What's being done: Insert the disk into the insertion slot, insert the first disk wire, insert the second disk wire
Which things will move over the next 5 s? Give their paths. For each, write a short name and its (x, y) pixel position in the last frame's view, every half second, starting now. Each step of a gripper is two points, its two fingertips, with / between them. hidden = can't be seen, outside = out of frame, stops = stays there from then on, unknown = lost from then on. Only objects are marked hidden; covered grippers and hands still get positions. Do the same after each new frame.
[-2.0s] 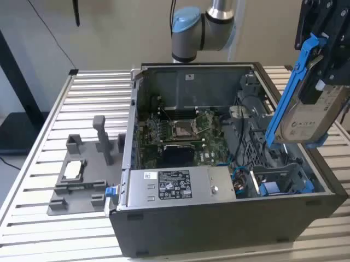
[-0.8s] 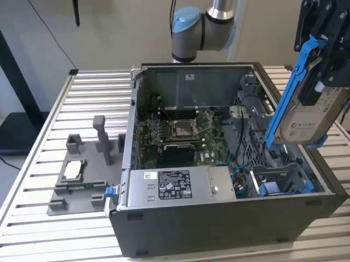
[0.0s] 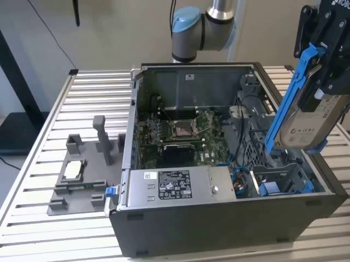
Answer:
hard disk in blue caddy: (314, 103) (312, 107) (311, 112) (309, 115) (308, 119) (306, 122) (305, 125) (304, 128) (302, 131) (301, 135) (299, 139)
black two-finger gripper: (306, 110)/(301, 100) (305, 114)/(300, 105) (304, 118)/(298, 109) (302, 122)/(297, 113) (300, 125)/(295, 116) (299, 128)/(294, 119) (297, 130)/(293, 121) (296, 133)/(291, 124) (295, 136)/(290, 127) (293, 140)/(288, 131) (291, 144)/(287, 135)

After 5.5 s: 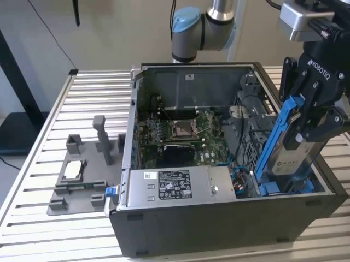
hard disk in blue caddy: (297, 142) (296, 146) (294, 150) (292, 154) (290, 157) (289, 159) (289, 159) (289, 161) stops
black two-finger gripper: (290, 148)/(285, 139) (288, 152)/(283, 143) (285, 156)/(281, 146) (283, 159)/(279, 150) (282, 162)/(278, 153) (281, 164)/(277, 154) (281, 164)/(277, 154) (283, 167)/(274, 149) (286, 171)/(272, 144) (288, 173)/(271, 141) (285, 169)/(273, 146)

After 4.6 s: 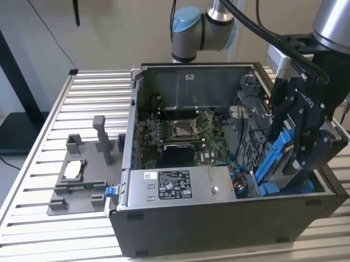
hard disk in blue caddy: (290, 165) (289, 163) (288, 162) (288, 162) (288, 162) (288, 162) (288, 162) (288, 162) (288, 161) (283, 170) (277, 180)
black two-finger gripper: (289, 173)/(271, 140) (284, 168)/(274, 148) (282, 165)/(276, 152) (281, 165)/(276, 153) (283, 168)/(274, 149) (284, 169)/(273, 147) (283, 169)/(273, 148) (282, 167)/(274, 150) (281, 165)/(275, 153) (281, 164)/(274, 152) (281, 164)/(274, 150)

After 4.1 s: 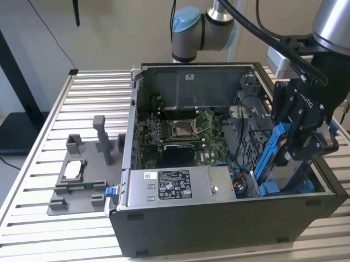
hard disk in blue caddy: (288, 161) (282, 172) (276, 183) (270, 193) (268, 198) stops
black two-finger gripper: (281, 164)/(275, 153) (281, 164)/(274, 152) (281, 164)/(273, 150) (281, 164)/(273, 148) (282, 162)/(273, 145) (284, 158)/(275, 142) (286, 154)/(277, 138) (285, 150)/(276, 136) (283, 145)/(275, 135) (282, 141)/(274, 128) (280, 140)/(273, 125)

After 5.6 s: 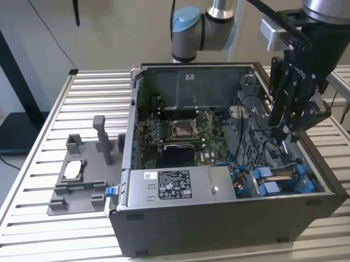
black two-finger gripper: (279, 139)/(272, 125) (279, 139)/(272, 125) (279, 139)/(273, 126) (278, 138)/(273, 128) (277, 138)/(274, 130) (277, 137)/(274, 132) (276, 137)/(275, 134) (277, 138)/(275, 135) (277, 139)/(275, 136) (278, 140)/(275, 137) (278, 141)/(276, 138)

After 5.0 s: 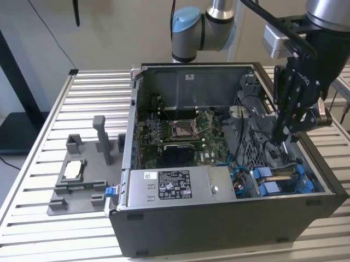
black disk wire: (258, 132) (259, 132) (260, 133) (261, 133) (263, 134) (265, 134) (267, 135) (270, 135) stops
black two-finger gripper: (278, 141)/(276, 138) (279, 143)/(277, 140) (280, 145)/(278, 142) (282, 148)/(280, 145) (284, 151)/(282, 148) (285, 154)/(283, 151) (288, 157)/(286, 153) (290, 160)/(288, 157) (291, 164)/(289, 161) stops

